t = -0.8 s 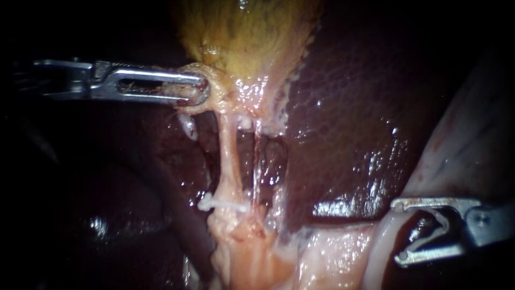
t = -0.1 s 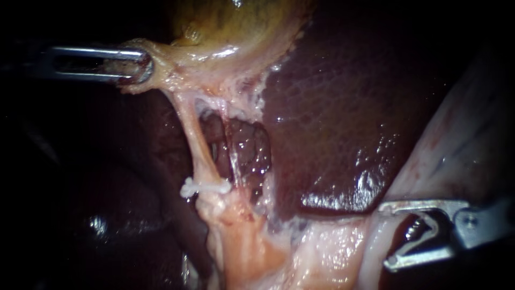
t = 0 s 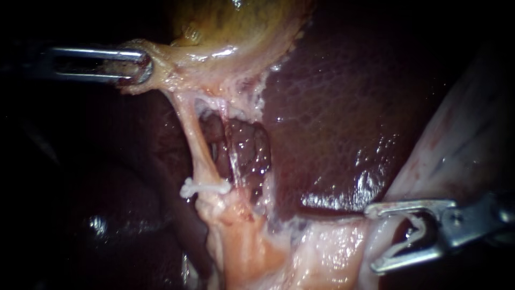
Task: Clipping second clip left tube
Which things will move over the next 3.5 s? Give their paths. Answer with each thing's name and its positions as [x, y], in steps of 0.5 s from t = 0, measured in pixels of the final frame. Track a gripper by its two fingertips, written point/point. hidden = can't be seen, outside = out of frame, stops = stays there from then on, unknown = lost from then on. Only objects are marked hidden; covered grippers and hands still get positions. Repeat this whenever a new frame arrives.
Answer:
white plastic surgical clip: [405, 233] [301, 213] [248, 183] [238, 167] [221, 174] [208, 187] [212, 197] [208, 201]
yellow gallbladder: [229, 40] [232, 41] [234, 42] [235, 43] [237, 44] stops
thick pink duct: [197, 146] [199, 147] [200, 148] [201, 149] [202, 150] [202, 153] [202, 155] [201, 158]
left gripper: [151, 68]/[148, 62] [155, 69]/[152, 63] [158, 70]/[155, 64] [159, 71]/[155, 65] [162, 72]/[159, 66] [164, 75]/[161, 69] [162, 78]/[159, 72] [163, 81]/[160, 75]
right gripper: [366, 210]/[373, 267] [266, 194]/[262, 248] [218, 165]/[207, 214] [213, 149]/[201, 192] [195, 159]/[187, 203] [178, 177]/[175, 215] [179, 194]/[179, 215] [175, 201]/[175, 214]

